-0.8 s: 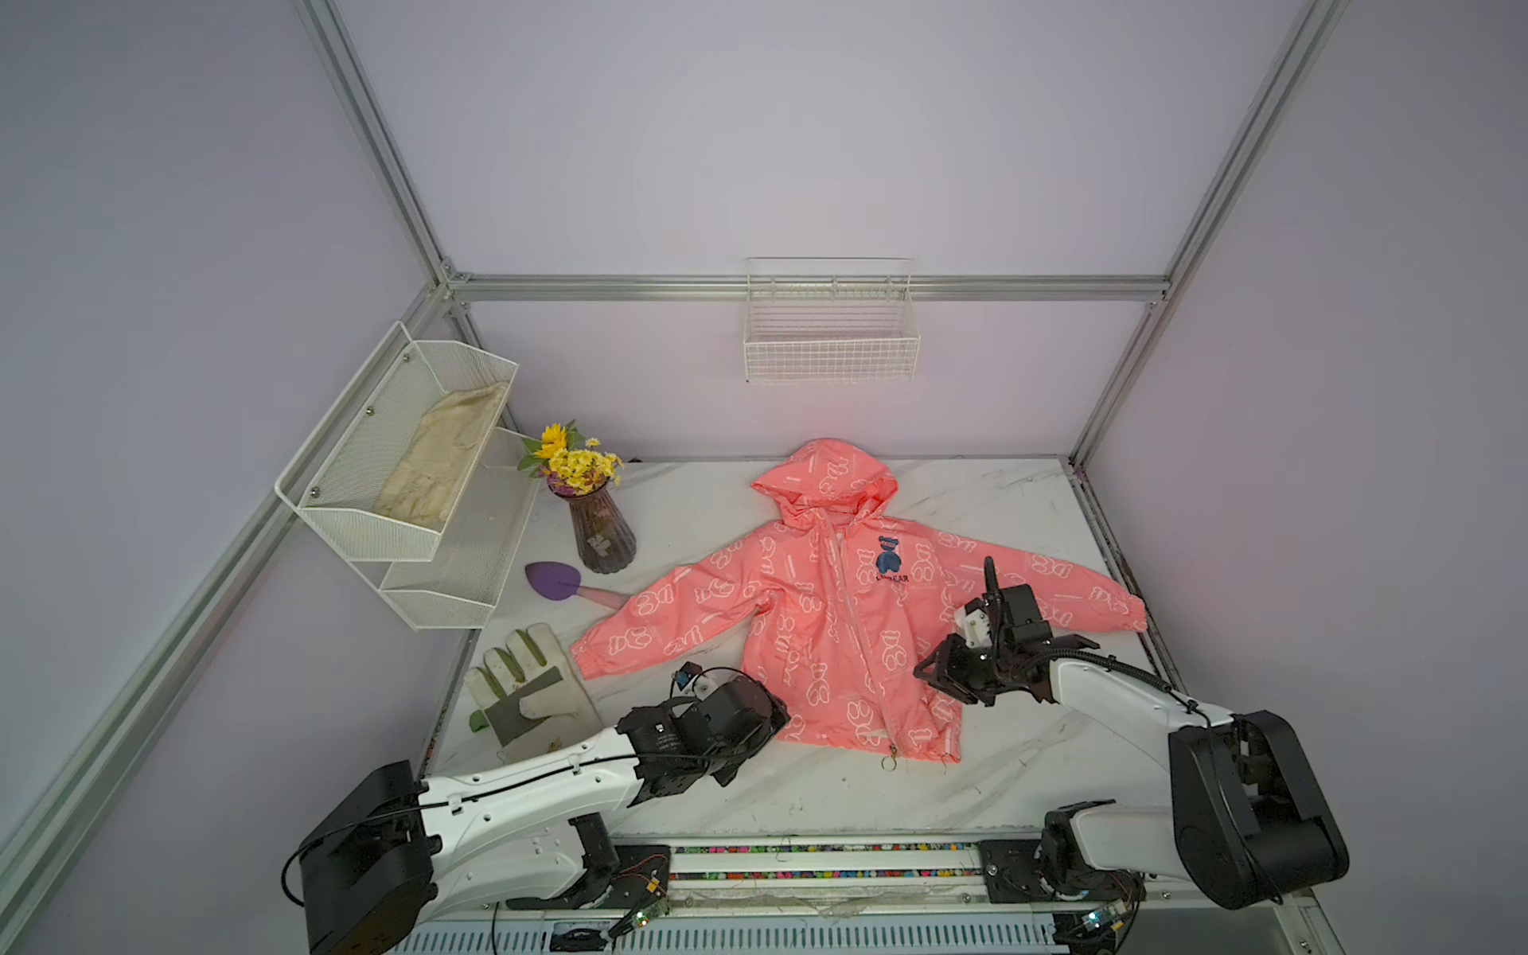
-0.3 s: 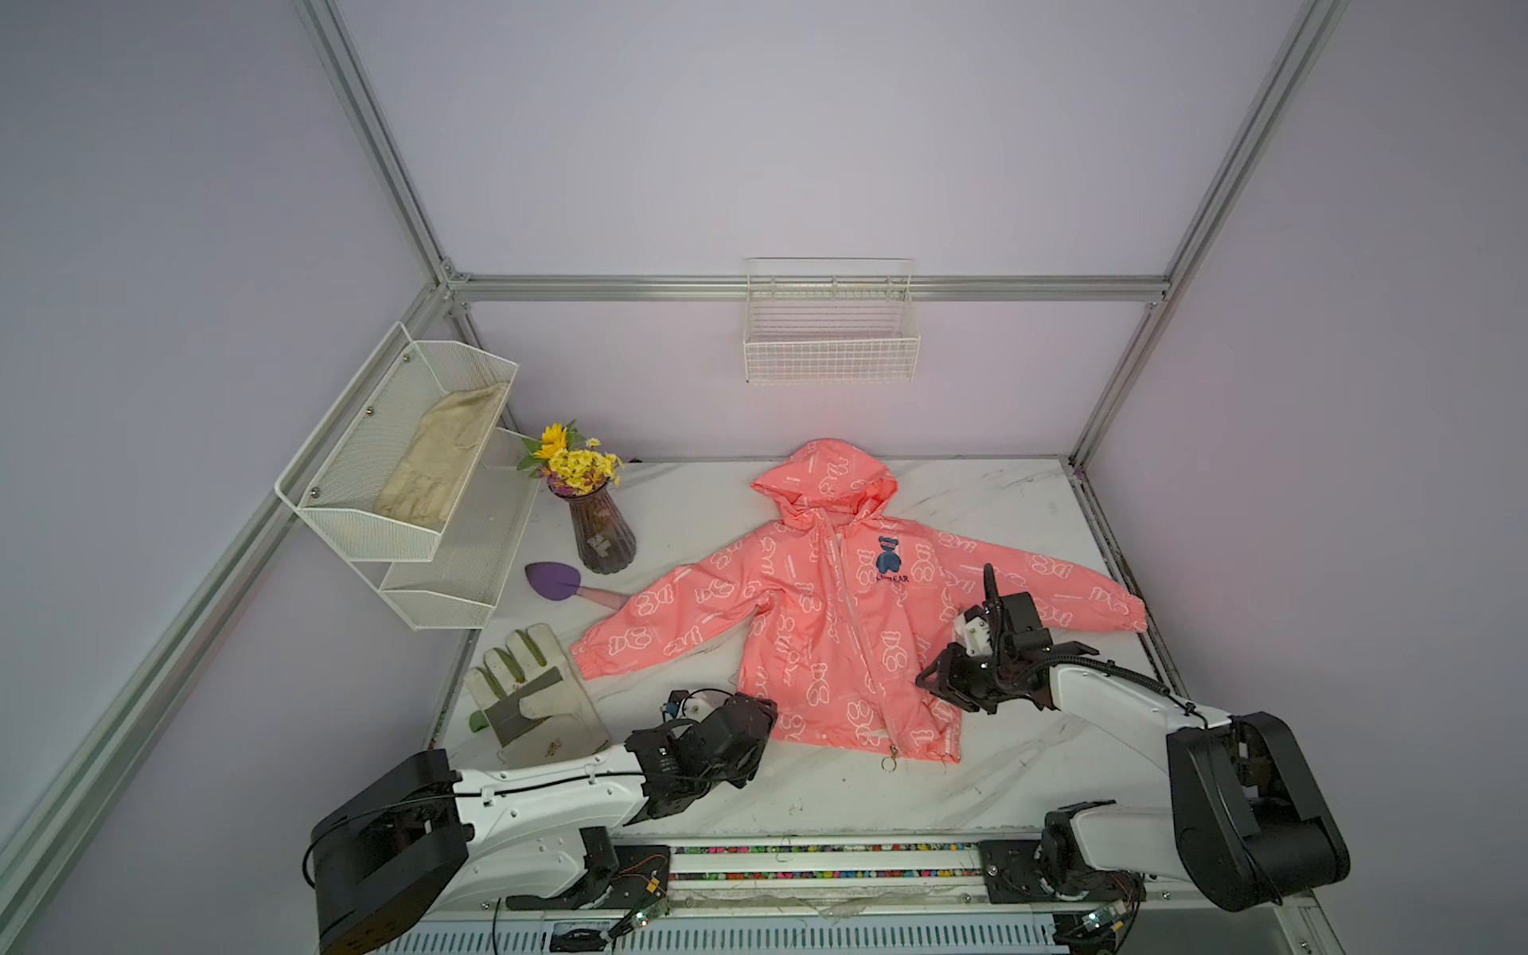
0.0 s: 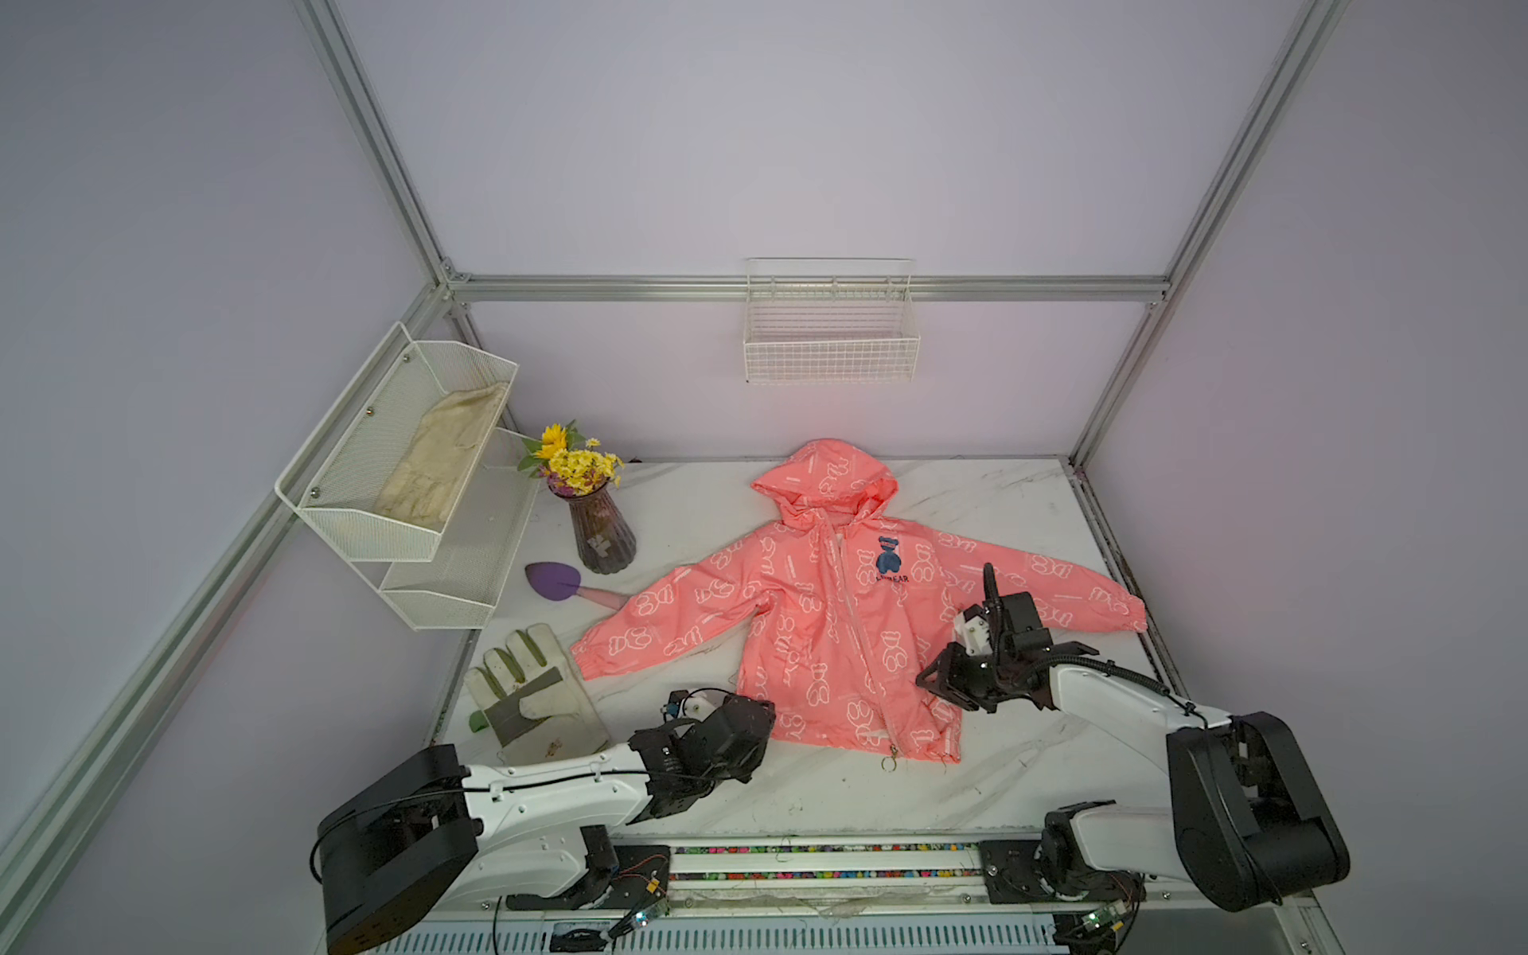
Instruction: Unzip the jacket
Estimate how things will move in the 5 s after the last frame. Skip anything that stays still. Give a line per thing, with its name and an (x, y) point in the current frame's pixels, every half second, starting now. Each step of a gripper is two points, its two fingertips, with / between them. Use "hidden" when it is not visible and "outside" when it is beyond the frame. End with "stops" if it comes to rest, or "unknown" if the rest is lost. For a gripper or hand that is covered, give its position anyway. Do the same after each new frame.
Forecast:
robot's left gripper: (765, 725)/(771, 704) (750, 717)/(750, 715) (700, 743)/(707, 725) (726, 725)/(739, 706) (709, 715)/(725, 699) (713, 707)/(735, 697) (714, 707)/(734, 698) (717, 705)/(733, 700) (704, 698)/(740, 690) (733, 683)/(752, 678) (770, 732)/(777, 728)
robot's right gripper: (918, 680)/(929, 688) (919, 680)/(927, 686) (920, 684)/(929, 690) (892, 699)/(916, 706) (872, 733)/(901, 731) (880, 755)/(903, 751) (892, 751)/(894, 750) (839, 730)/(840, 730) (824, 720)/(840, 722) (924, 729)/(925, 730) (968, 712)/(969, 713)

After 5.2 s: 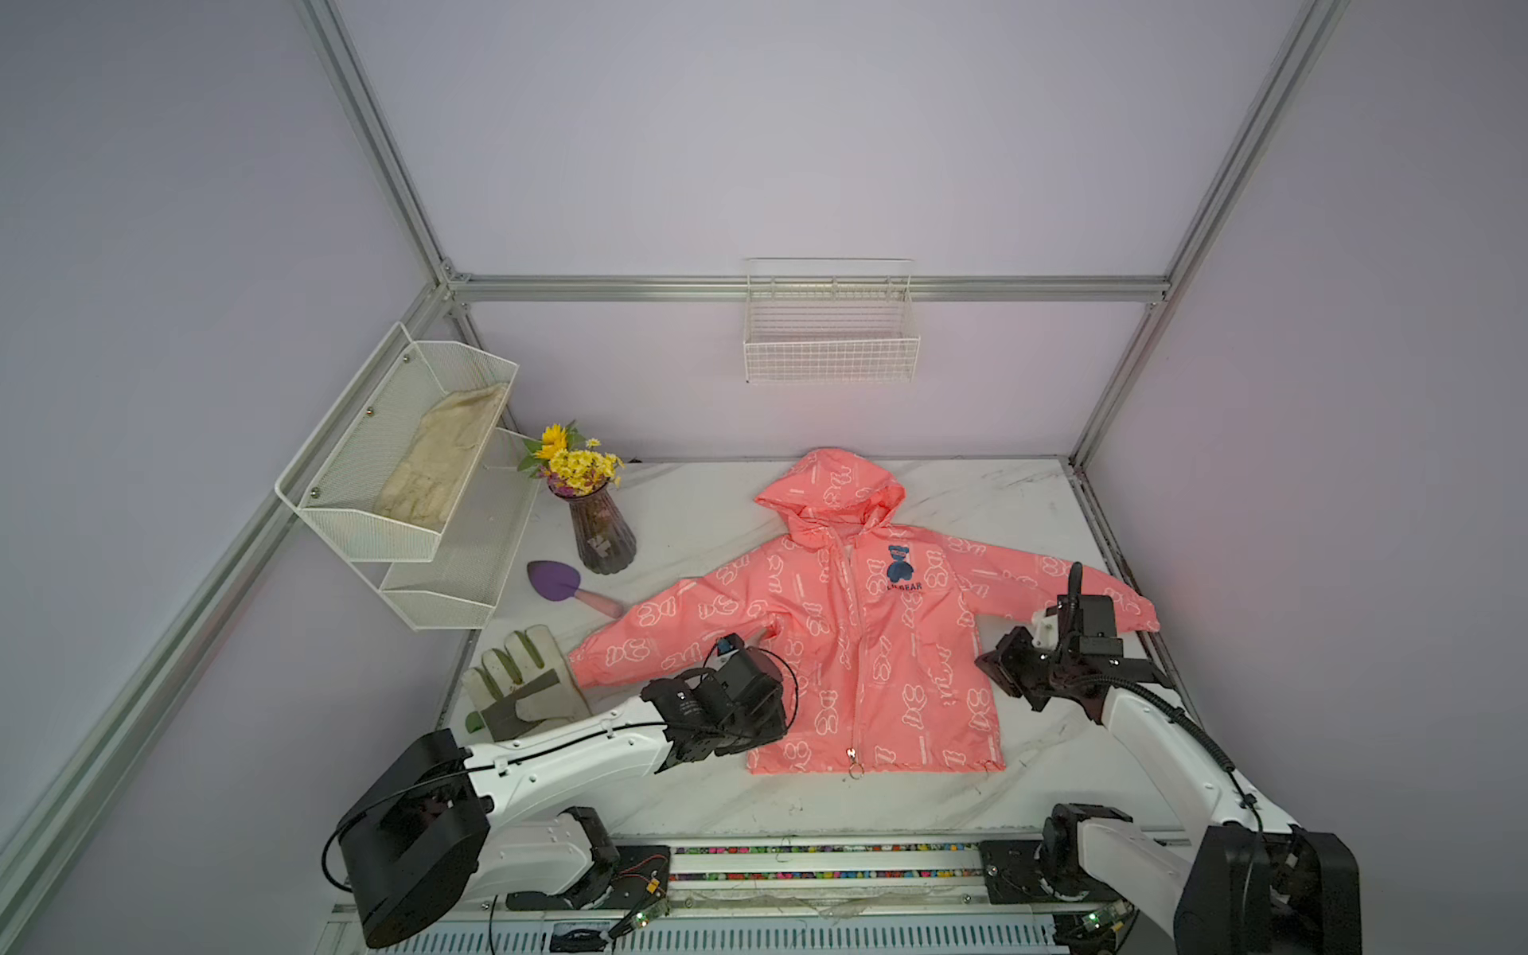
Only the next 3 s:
robot's left gripper: (766, 722)/(782, 717) (790, 600)/(799, 596) (752, 603)/(753, 602) (703, 538)/(742, 530) (592, 564)/(656, 554) (556, 603)/(617, 582) (562, 599)/(621, 587)
robot's right gripper: (977, 660)/(981, 664) (967, 635)/(968, 636) (964, 633)/(964, 634) (977, 604)/(990, 612) (983, 598)/(1033, 605) (960, 592)/(1008, 594) (952, 576)/(1001, 575)

